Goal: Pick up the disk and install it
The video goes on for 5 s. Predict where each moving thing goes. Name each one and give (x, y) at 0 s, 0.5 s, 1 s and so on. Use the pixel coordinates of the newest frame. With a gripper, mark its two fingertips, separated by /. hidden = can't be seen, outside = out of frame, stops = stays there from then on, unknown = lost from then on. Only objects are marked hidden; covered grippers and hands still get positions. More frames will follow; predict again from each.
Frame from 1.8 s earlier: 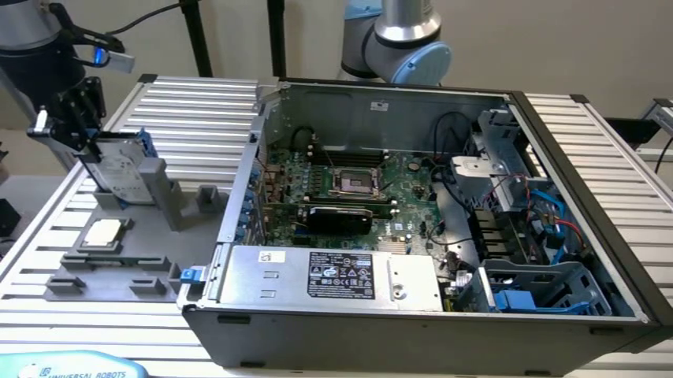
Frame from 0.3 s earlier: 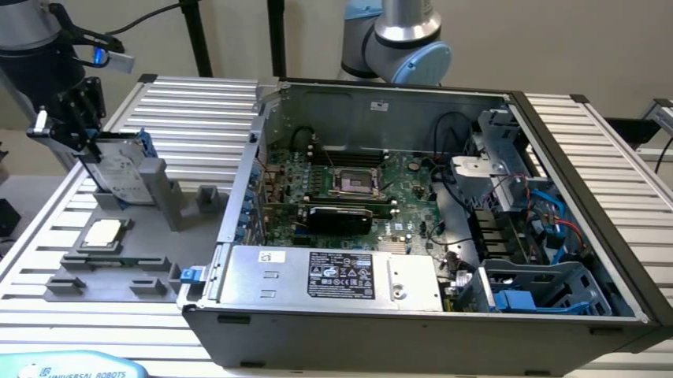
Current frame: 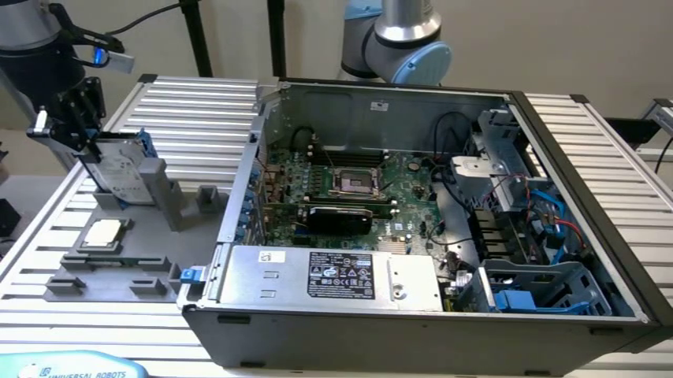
hard drive in blue caddy: (126, 169) (124, 167) (121, 160) (118, 151) (115, 139) (113, 126) (112, 113) (120, 98) (128, 82) (139, 68) (154, 60)
gripper: (101, 149)/(94, 159) (100, 147)/(93, 158) (95, 140)/(88, 150) (89, 128)/(82, 138) (84, 115)/(76, 125) (80, 101)/(72, 111) (80, 86)/(72, 96) (87, 70)/(79, 80) (98, 53)/(90, 63) (109, 36)/(100, 45) (120, 18)/(112, 28)

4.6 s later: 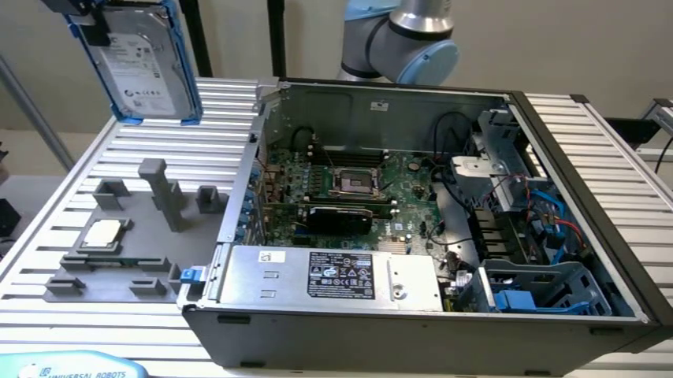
hard drive in blue caddy: (141, 65) (158, 59) (174, 53) (191, 47) (209, 44) (229, 45) (249, 46) (269, 48) (289, 49) (310, 51) (331, 53)
gripper: (111, 32)/(103, 42) (123, 16)/(115, 25) (141, 11)/(133, 20) (159, 8)/(152, 17) (179, 7)/(173, 17) (200, 8)/(195, 18) (221, 10)/(216, 20) (242, 12)/(239, 23) (263, 15)/(261, 25) (284, 17)/(283, 28) (306, 21)/(305, 32)

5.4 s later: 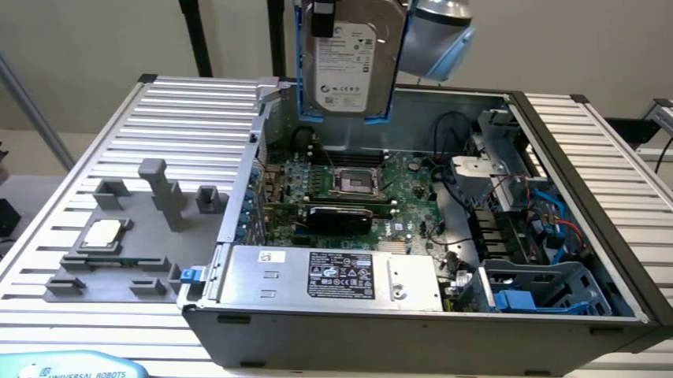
hard drive in blue caddy: (348, 56) (372, 59) (392, 64) (412, 68) (430, 74) (447, 80) (460, 88) (472, 98) (485, 108) (497, 118) (512, 129)
gripper: (324, 23)/(324, 34) (346, 27)/(347, 39) (366, 32)/(367, 44) (383, 38)/(386, 50) (400, 44)/(403, 57) (415, 51)/(419, 64) (427, 58)/(432, 73) (441, 70)/(447, 85) (452, 79)/(458, 95) (464, 89)/(471, 106) (478, 99)/(486, 117)

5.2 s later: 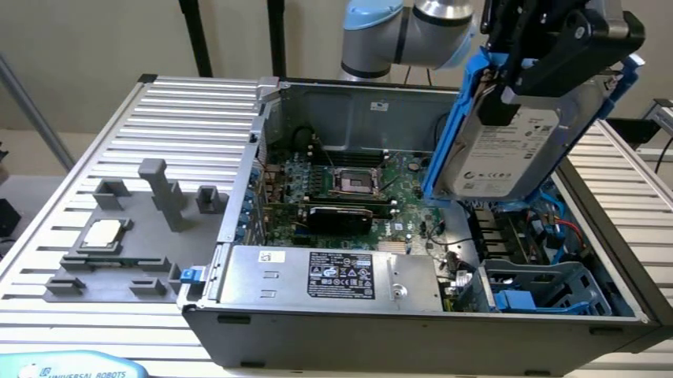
hard drive in blue caddy: (519, 133) (542, 148) (563, 161) (589, 175) (610, 189) (625, 206) (628, 209) (628, 209) (628, 209) (627, 210) (621, 214)
gripper: (484, 103)/(493, 122) (503, 115)/(513, 135) (525, 127)/(536, 148) (554, 138)/(567, 161) (580, 154)/(595, 177) (594, 168)/(610, 192) (594, 169)/(610, 193) (594, 169)/(610, 193) (594, 169)/(610, 193) (594, 170)/(610, 194) (589, 176)/(604, 200)

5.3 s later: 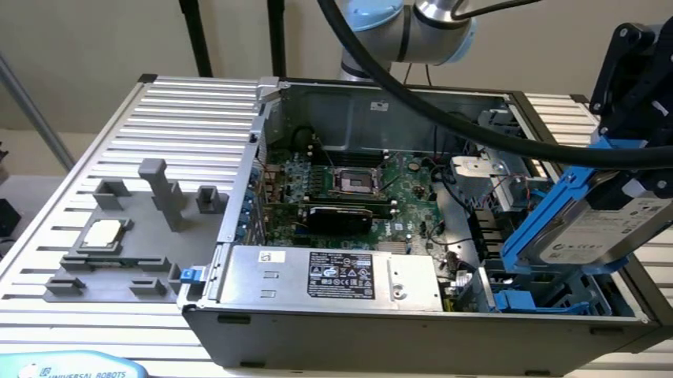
hard drive in blue caddy: (616, 217) (609, 223) (603, 227) (598, 230) (597, 230) (598, 232) (596, 235) (593, 237) (589, 239) (584, 242) (579, 245)
gripper: (586, 180)/(601, 204) (580, 187)/(594, 211) (574, 193)/(588, 216) (570, 196)/(584, 219) (569, 196)/(583, 219) (571, 198)/(584, 221) (569, 201)/(582, 224) (567, 203)/(580, 225) (564, 206)/(576, 228) (560, 209)/(572, 232) (557, 213)/(569, 236)

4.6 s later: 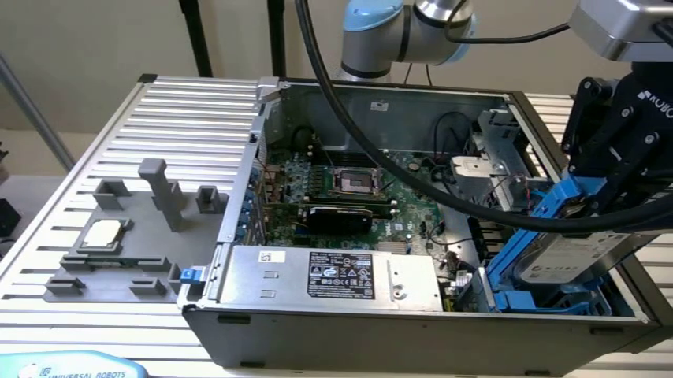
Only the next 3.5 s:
hard drive in blue caddy: (584, 243) (578, 246) (575, 248) (573, 249) (570, 250) (565, 253) (560, 256) (555, 260)
gripper: (560, 210)/(572, 233) (556, 214)/(568, 237) (553, 217)/(565, 240) (551, 218)/(562, 240) (548, 217)/(559, 239) (544, 221)/(555, 242) (540, 226)/(550, 247) (535, 231)/(544, 252)

